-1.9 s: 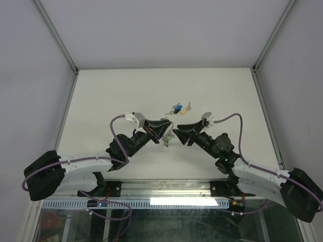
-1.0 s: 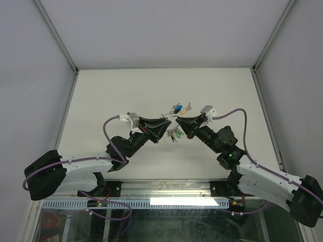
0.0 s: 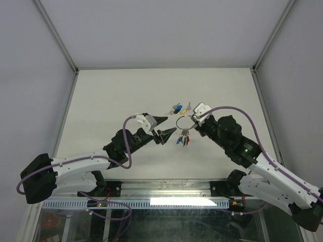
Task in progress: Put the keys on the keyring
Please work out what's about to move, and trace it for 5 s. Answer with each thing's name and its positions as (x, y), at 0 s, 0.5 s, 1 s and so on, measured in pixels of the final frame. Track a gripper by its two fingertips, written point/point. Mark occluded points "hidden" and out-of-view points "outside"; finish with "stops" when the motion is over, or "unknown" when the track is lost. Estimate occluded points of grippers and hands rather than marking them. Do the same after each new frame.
large keyring with colour-tagged keys: (185, 130) (183, 129) (178, 132) (171, 137) (167, 137) (165, 137) (164, 137) (164, 136) (164, 137) (166, 137) (168, 136)
robot's left gripper: (169, 118)/(176, 127) (179, 121)/(183, 128) (179, 125)/(179, 126) (174, 129)/(174, 130) (173, 129)/(174, 129) (170, 128)/(170, 128) stops
robot's right gripper: (192, 117)/(192, 116) (186, 121)/(186, 121) (185, 125)/(187, 121) (188, 134)/(192, 127) (180, 144)/(182, 140) (173, 145)/(177, 139) (169, 139)/(176, 131) (166, 141)/(172, 133) (169, 133)/(171, 131) (176, 130)/(178, 128) (182, 125)/(185, 123)

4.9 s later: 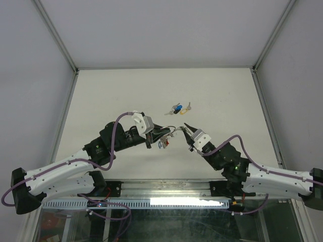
large keyring with colour-tagged keys: (168, 136) (173, 135) (173, 138) (171, 134) (168, 137) (167, 142) (163, 138) stops
robot's left gripper: (170, 129)/(170, 130) (173, 130)/(173, 130) (174, 132)/(174, 133) (176, 134)/(176, 135) (176, 138)/(176, 139) (170, 134)/(170, 135) (167, 130)/(167, 131) stops
robot's right gripper: (182, 125)/(184, 123) (186, 119)/(189, 117) (182, 119)/(184, 116) (174, 123)/(175, 117) (172, 124)/(174, 115) (183, 135)/(188, 127) (172, 149)/(173, 147) (162, 148)/(163, 146) (163, 144)/(164, 140) (164, 140)/(167, 135) (165, 140)/(168, 135)

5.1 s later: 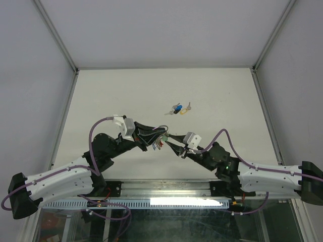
large keyring with colour-tagged keys: (160, 138) (161, 138) (161, 139) (161, 139) (160, 140) (162, 144) (170, 158) (174, 154) (177, 149) (179, 146) (179, 147)
robot's left gripper: (165, 129)/(166, 129) (165, 129)/(166, 129) (166, 129)/(166, 130) (166, 129)/(166, 130) (166, 129)/(166, 130) (166, 129)/(167, 131) (166, 129)/(168, 133) (165, 128)/(173, 140) (170, 129)/(179, 143) (174, 131)/(183, 143) (179, 131)/(182, 135)
robot's right gripper: (165, 140)/(168, 136) (167, 139)/(169, 136) (167, 139)/(168, 137) (167, 139)/(168, 138) (169, 139)/(169, 139) (175, 142)/(175, 142) (176, 147)/(176, 147) (182, 140)/(182, 140) (187, 134)/(187, 134) (185, 135)/(185, 135) (184, 135)/(184, 135)

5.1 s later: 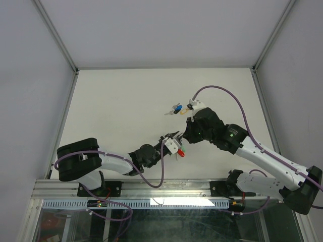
robot's left gripper: (180, 131)/(182, 135) (182, 134)/(183, 135) (182, 133)/(183, 134) (180, 134)/(181, 135) (179, 135)/(180, 136) (169, 130)/(174, 135) (159, 129)/(165, 135) (152, 125)/(159, 130) (145, 127)/(156, 132) stops
robot's right gripper: (184, 135)/(184, 135) (184, 135)/(184, 135) (184, 135)/(187, 134) (181, 135)/(186, 133) (179, 133)/(181, 132) (181, 132)/(181, 132) (185, 127)/(185, 127) (181, 133)/(187, 131) (168, 135)/(173, 133) (167, 137)/(171, 135) (170, 138)/(170, 138)

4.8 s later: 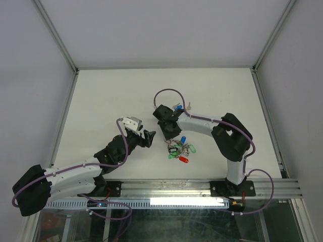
large keyring with colour-tagged keys: (180, 150) (180, 150) (172, 136) (176, 135) (173, 129) (173, 130) (176, 131) (175, 130) (173, 131) (173, 134) (173, 134)
robot's left gripper: (143, 126)/(155, 131) (143, 125)/(155, 130) (148, 122)/(159, 129) (159, 115)/(172, 127) (169, 113)/(178, 122) (172, 114)/(178, 121) (174, 115)/(178, 119) (176, 115)/(176, 116) (177, 126)/(177, 126) stops
robot's right gripper: (169, 138)/(172, 137) (171, 137)/(171, 137) (171, 124)/(171, 124) (174, 116)/(174, 116) (175, 114)/(175, 114) (176, 113)/(176, 113) (175, 113)/(175, 113) (178, 113)/(180, 112) (181, 110)/(186, 109) (180, 125)/(185, 124) (178, 123)/(180, 123)

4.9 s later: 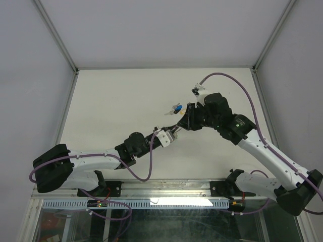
robot's right gripper: (178, 123)/(181, 123) (178, 125)/(178, 125) (177, 126)/(177, 126) (178, 125)/(178, 125) (177, 125)/(177, 125) (180, 122)/(185, 120) (178, 123)/(183, 122) (177, 125)/(180, 124) (177, 125)/(177, 125) stops

